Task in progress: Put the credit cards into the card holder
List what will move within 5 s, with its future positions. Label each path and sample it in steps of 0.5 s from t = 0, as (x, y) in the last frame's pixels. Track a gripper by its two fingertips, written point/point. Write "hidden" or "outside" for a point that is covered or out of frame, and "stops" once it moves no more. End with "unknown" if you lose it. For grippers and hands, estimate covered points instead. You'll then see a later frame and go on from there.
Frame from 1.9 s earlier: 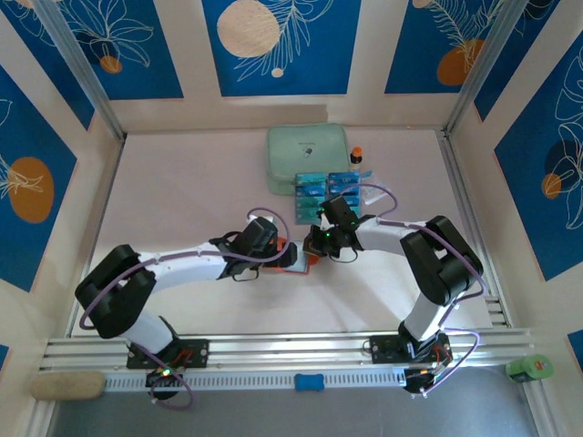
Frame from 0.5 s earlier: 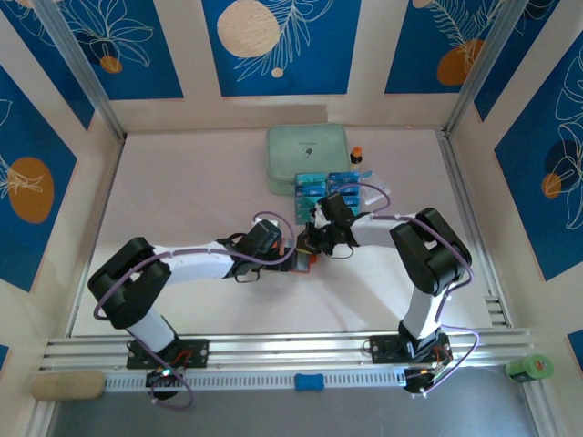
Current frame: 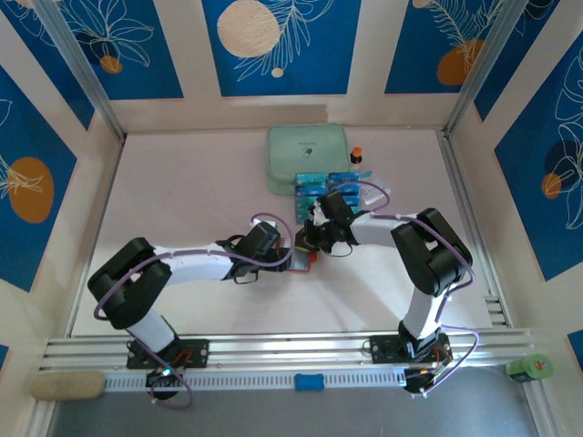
robot's left gripper: (262, 256)/(285, 258) (262, 256)/(284, 258) (262, 256)/(284, 258) (262, 256)/(284, 258) (259, 249)/(286, 251) (245, 246)/(274, 247) (240, 254)/(269, 254) (236, 261)/(266, 263) stops
robot's right gripper: (296, 245)/(296, 245) (296, 235)/(301, 238) (295, 240)/(302, 243) (291, 240)/(297, 243) (281, 237)/(291, 243) (267, 234)/(278, 241) (265, 238)/(277, 245) (266, 234)/(278, 242) (288, 203)/(300, 210) (273, 202)/(287, 205) (274, 197)/(289, 198)

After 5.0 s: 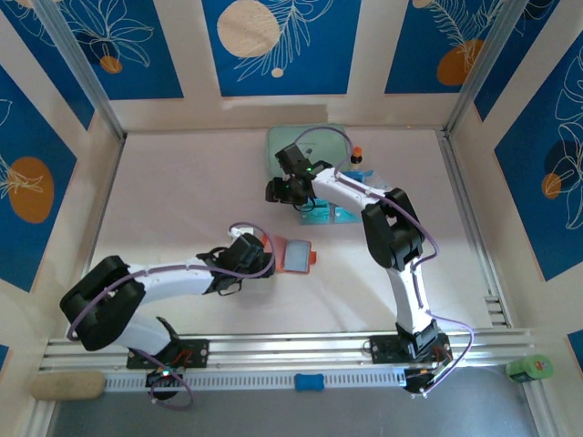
teal credit card: (315, 216) (330, 215) (330, 215) (331, 215) (331, 215) (329, 216) (321, 221) (320, 222) (319, 222) hidden hidden
clear stand with blue and teal cards: (332, 198) (347, 197) (348, 197) (348, 197) (348, 197) (347, 198) (341, 206) stops
robot's right gripper: (273, 197)/(288, 198) (286, 198)/(301, 200) (311, 172)/(326, 176) (395, 168)/(402, 177) (389, 164)/(389, 164) (373, 178)/(373, 178) (373, 186)/(373, 186) (366, 187)/(366, 188) (297, 229)/(297, 229) (282, 240)/(282, 240) (281, 242)/(281, 242)

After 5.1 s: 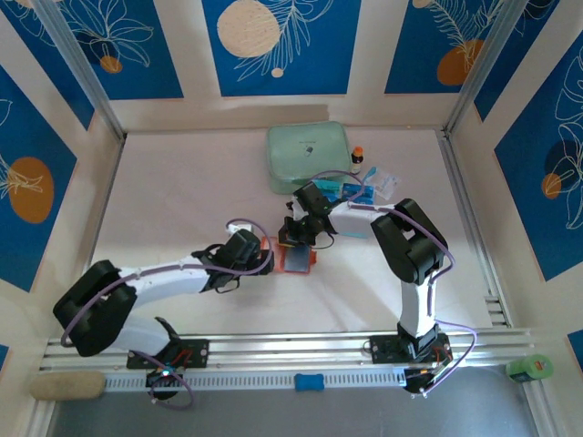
teal credit card: hidden (319, 222) (319, 222) (319, 222) (318, 221) (317, 220) hidden hidden hidden hidden (287, 240)
robot's right gripper: (281, 242)/(281, 242) (284, 220)/(290, 221) (304, 206)/(314, 202) (313, 221)/(322, 214) (315, 219)/(324, 211) (316, 218)/(324, 209) (318, 213)/(320, 212) (318, 215)/(318, 214) (313, 204)/(313, 204) (298, 226)/(298, 226) (295, 238)/(296, 238)

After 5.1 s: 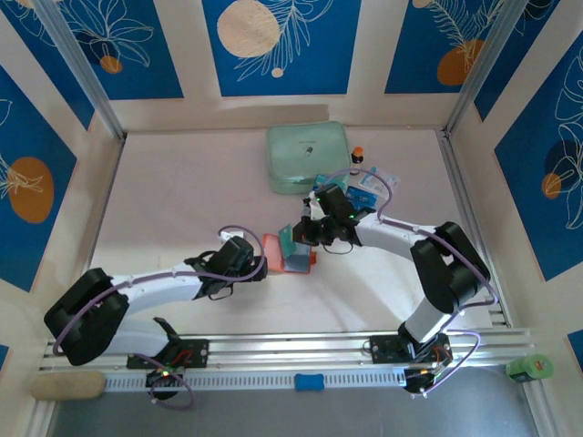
teal credit card: (287, 240) (285, 246) (286, 247) (293, 245) (291, 245) (289, 244) (288, 246) (286, 248) (286, 252) stops
robot's left gripper: (229, 265)/(259, 264) (232, 256)/(263, 255) (237, 253)/(268, 255) (234, 257)/(264, 261) stops
robot's right gripper: (294, 238)/(294, 238) (292, 242)/(292, 242) (291, 244)/(291, 244) (300, 243)/(300, 243) (297, 243)/(297, 243) (296, 242)/(296, 242) (295, 244)/(295, 245) (293, 246)/(293, 246) (294, 251)/(295, 251) stops

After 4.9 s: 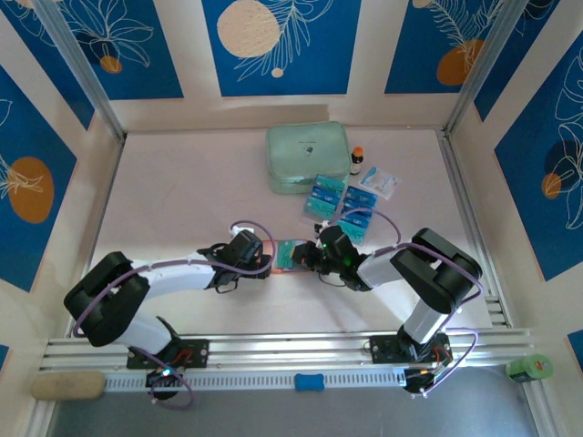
teal credit card: (286, 254) (286, 255) (284, 257) (281, 258) (281, 258) (280, 258) (278, 258) (276, 258) (276, 258) (272, 258) (269, 258)
robot's right gripper: (293, 253)/(293, 253) (294, 254)/(294, 255) (293, 257)/(293, 257) (288, 257)/(288, 257) (289, 257)/(289, 257) (290, 257)/(290, 257) (287, 256)/(288, 256) (282, 254)/(288, 256) (284, 245)/(284, 245) (275, 257)/(276, 257) (274, 252)/(275, 252)

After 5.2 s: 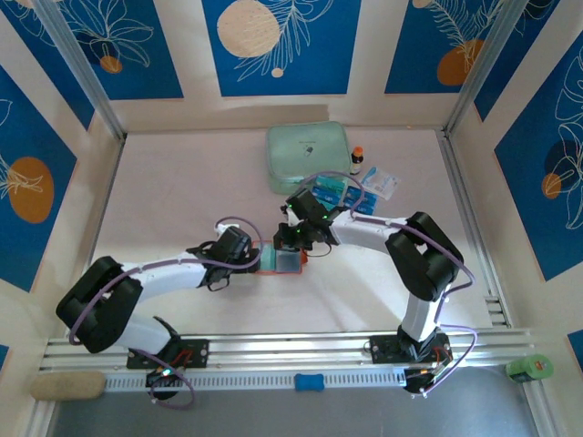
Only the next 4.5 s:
robot's left gripper: (220, 258)/(251, 257) (220, 258)/(251, 257) (210, 257)/(241, 254) (210, 259)/(241, 258) (210, 259)/(241, 258) (210, 259)/(241, 258) (210, 259)/(241, 258) (210, 259)/(241, 258) (210, 259)/(241, 258) (209, 255)/(240, 252)
robot's right gripper: (276, 246)/(277, 246) (274, 252)/(274, 252) (271, 254)/(271, 254) stops

